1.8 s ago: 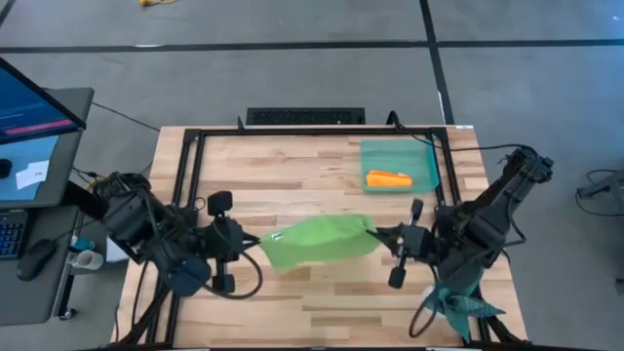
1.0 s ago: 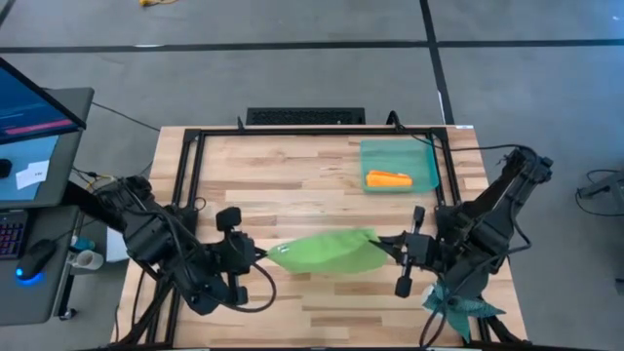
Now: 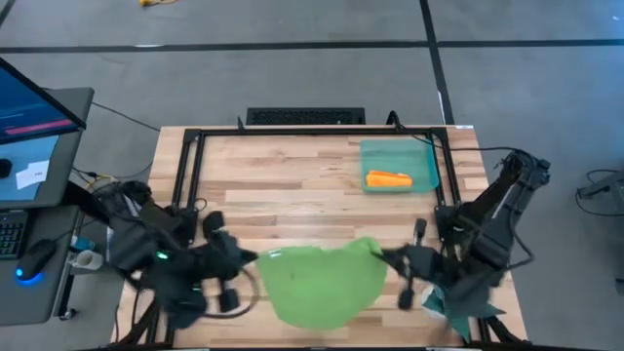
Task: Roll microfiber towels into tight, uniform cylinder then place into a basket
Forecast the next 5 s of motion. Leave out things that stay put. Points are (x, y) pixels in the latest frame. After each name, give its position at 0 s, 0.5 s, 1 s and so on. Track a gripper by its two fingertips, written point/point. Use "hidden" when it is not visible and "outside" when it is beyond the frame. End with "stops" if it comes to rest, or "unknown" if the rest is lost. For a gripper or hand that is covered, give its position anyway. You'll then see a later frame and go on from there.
green microfiber towel: (322, 283) (330, 251) (331, 245) (332, 239) (333, 233) (335, 234) (337, 236) (337, 235) (333, 229) (334, 239) (333, 242)
robot's left gripper: (258, 254)/(258, 254) (268, 222)/(268, 223) (269, 207)/(269, 207) (276, 190)/(276, 190) (282, 196)/(282, 196) (285, 198)/(285, 198) (290, 214)/(290, 214) (291, 210)/(291, 211) (283, 188)/(283, 188) (287, 212)/(287, 213) (290, 230)/(290, 230)
robot's right gripper: (373, 254)/(373, 253) (358, 213)/(358, 212) (360, 203)/(360, 203) (361, 200)/(362, 200) (366, 198)/(367, 197) (365, 193)/(365, 193) (364, 199)/(364, 198) (364, 195)/(365, 195) (364, 190)/(364, 189) (358, 210)/(358, 210) (359, 234)/(359, 234)

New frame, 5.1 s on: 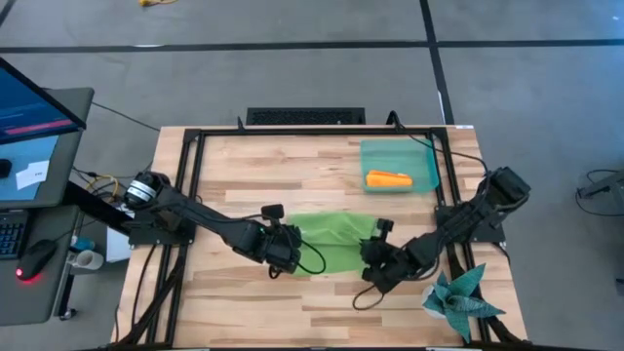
green microfiber towel: (332, 243) (333, 243) (333, 243) (332, 244) (331, 245) (329, 246) (328, 247) (328, 247) (324, 250) (316, 260) (312, 271)
robot's left gripper: (290, 233)/(290, 233) (286, 239)/(286, 239) (286, 246)/(286, 246) (288, 256)/(288, 257) (286, 262)/(286, 262) (281, 262)/(282, 262) (282, 263)/(282, 263) (282, 263)/(282, 263) (279, 260)/(279, 261) (260, 271)/(260, 271) (255, 262)/(255, 263)
robot's right gripper: (358, 239)/(358, 239) (356, 244)/(356, 243) (355, 248)/(355, 247) (356, 251)/(356, 250) (356, 254)/(357, 251) (359, 260)/(362, 247) (354, 257)/(355, 244) (355, 260)/(355, 250) (353, 263)/(353, 262) (347, 289)/(347, 289) (346, 266)/(346, 266)

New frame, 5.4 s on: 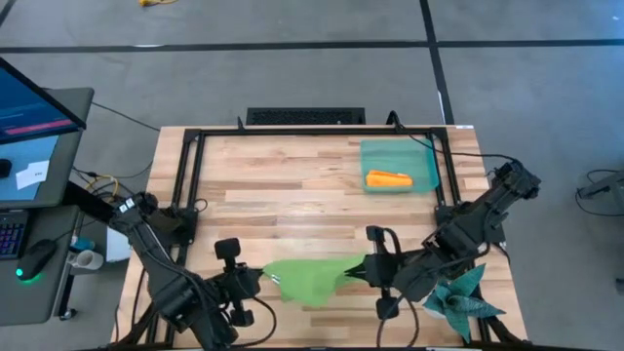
green microfiber towel: (312, 279) (312, 305) (310, 306) (308, 287) (304, 274) (301, 271) (302, 280) (301, 283) (302, 287) stops
robot's left gripper: (262, 269)/(262, 269) (252, 288)/(253, 288) (257, 278)/(257, 278) (260, 237)/(260, 237) (259, 209)/(259, 209) (258, 216)/(258, 216) (253, 251)/(253, 252) (252, 272)/(252, 273) (255, 284)/(255, 284) (252, 295)/(252, 295) (251, 295)/(251, 297)
robot's right gripper: (347, 275)/(347, 275) (366, 308)/(366, 308) (364, 278)/(364, 278) (353, 243)/(353, 243) (350, 224)/(350, 224) (346, 227)/(346, 227) (350, 259)/(350, 258) (349, 284)/(349, 284) (346, 302)/(346, 302) (350, 313)/(350, 313) (350, 315)/(350, 314)

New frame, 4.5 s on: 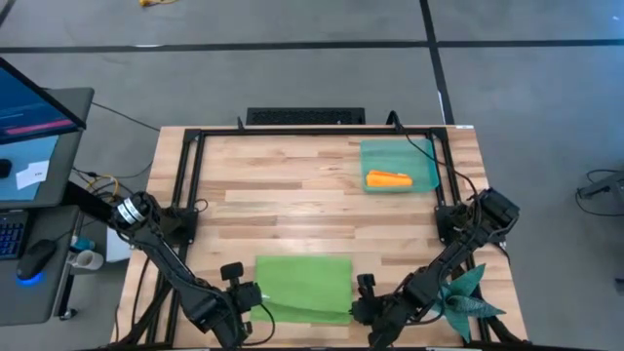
green microfiber towel: (303, 290) (303, 290) (305, 292) (305, 292) (305, 292) (305, 278) (305, 251) (304, 244) (300, 242) (294, 239) (287, 235)
robot's left gripper: (252, 295)/(252, 295) (251, 295)/(251, 296) (248, 295)/(249, 302) (259, 286)/(260, 295) (285, 281)/(285, 287) (284, 268)/(284, 272) (291, 218)/(292, 222) (313, 247)/(314, 252) (310, 259)/(311, 263) (298, 267)/(297, 272) (274, 263)/(273, 267)
robot's right gripper: (350, 313)/(350, 313) (350, 315)/(350, 315) (349, 324)/(349, 322) (352, 330)/(349, 318) (353, 300)/(351, 288) (352, 260)/(352, 250) (351, 255)/(352, 245) (351, 255)/(351, 245) (350, 258)/(351, 248) stops

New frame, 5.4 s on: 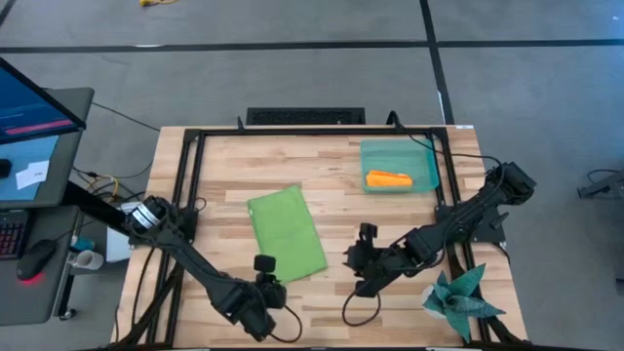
green microfiber towel: (287, 235) (287, 235) (287, 235) (287, 235) (287, 235) (288, 235) (295, 244) (302, 261) (304, 265) (304, 262) (304, 260)
robot's left gripper: (281, 280)/(281, 285) (280, 279)/(279, 289) (277, 272)/(278, 281) (281, 278)/(281, 279) (281, 278)/(281, 278) (281, 278)/(281, 278) (282, 283)/(282, 283) (279, 303)/(279, 303) (277, 271)/(277, 271) (281, 253)/(281, 253) (281, 247)/(282, 248)
robot's right gripper: (343, 263)/(344, 254) (331, 271)/(330, 261) (325, 278)/(323, 269) (318, 273)/(316, 262) (321, 271)/(319, 257) (324, 263)/(323, 257) (328, 278)/(328, 277) (334, 311)/(334, 310) (329, 267)/(329, 267) (330, 254)/(330, 254) (329, 249)/(329, 249)

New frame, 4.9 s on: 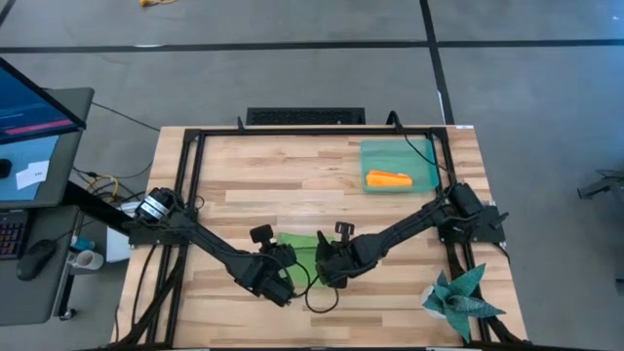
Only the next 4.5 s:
robot's left gripper: (281, 248)/(282, 248) (279, 249)/(280, 252) (272, 249)/(274, 256) (279, 256)/(280, 263) (285, 254)/(286, 261) (286, 257)/(288, 262) (289, 278)/(291, 283) (300, 266)/(300, 271) (294, 264)/(295, 269) (296, 279)/(297, 284)
robot's right gripper: (330, 250)/(330, 250) (328, 247)/(328, 246) (328, 246)/(328, 245) (330, 248)/(332, 239) (337, 258)/(339, 247) (323, 277)/(324, 268) (328, 273)/(328, 273) (327, 253)/(327, 253) (328, 259)/(328, 258) (330, 258)/(330, 257)

